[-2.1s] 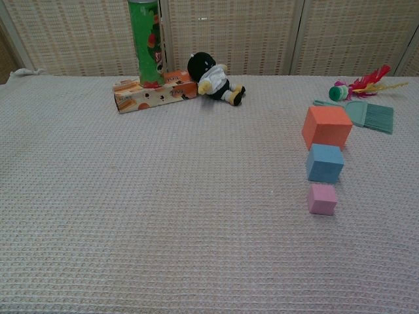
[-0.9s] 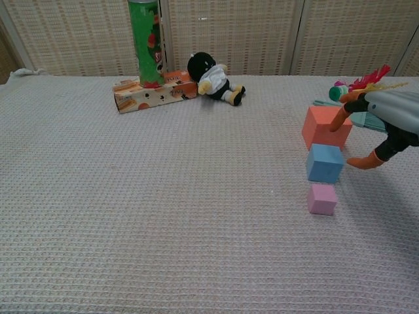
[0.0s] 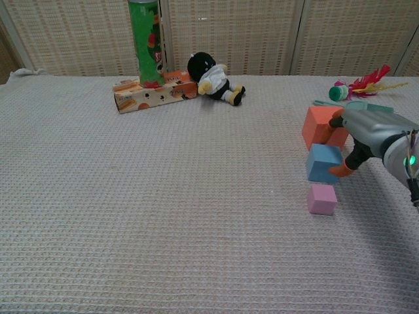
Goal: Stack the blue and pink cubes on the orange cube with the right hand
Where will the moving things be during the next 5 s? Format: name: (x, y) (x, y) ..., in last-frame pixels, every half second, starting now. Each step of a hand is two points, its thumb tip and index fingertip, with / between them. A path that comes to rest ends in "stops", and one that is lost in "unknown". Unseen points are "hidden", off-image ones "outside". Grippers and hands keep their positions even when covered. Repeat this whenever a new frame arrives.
blue cube: (325, 163) (324, 154) (325, 112) (321, 94) (327, 100) (336, 101) stops
right robot hand: (330, 170)/(323, 143) (329, 159)/(324, 136) (332, 115)/(324, 94) (329, 93)/(318, 77) (335, 99)/(324, 84) (344, 100)/(333, 85) (342, 102)/(330, 87) (344, 104)/(332, 88) (346, 103)/(333, 84) (355, 100)/(332, 65) (376, 133)/(345, 92)

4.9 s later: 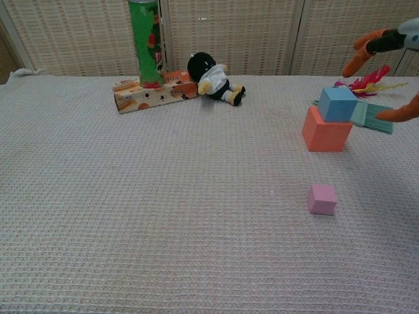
pink cube: (322, 199) (322, 199) (322, 199) (321, 192) (323, 144) (329, 72) (338, 64) (353, 78) (353, 81) (344, 85) (346, 86)
right robot hand: (376, 116)/(344, 75) (376, 200)/(348, 160) (338, 210)/(321, 181) (324, 201)/(316, 180) (326, 152)/(318, 131) (333, 78)/(324, 59) (341, 68)/(334, 51) (357, 81)/(348, 66) (357, 85)/(347, 70) (348, 88)/(339, 74) (352, 87)/(340, 70)

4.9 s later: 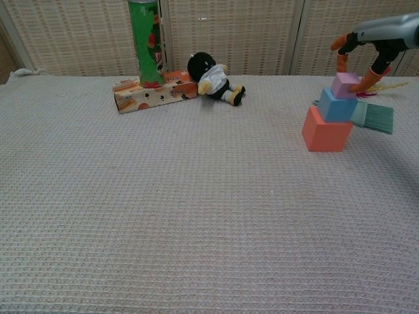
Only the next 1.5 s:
right robot hand: (350, 89)/(341, 75) (357, 82)/(337, 53) (361, 77)/(335, 41) outside

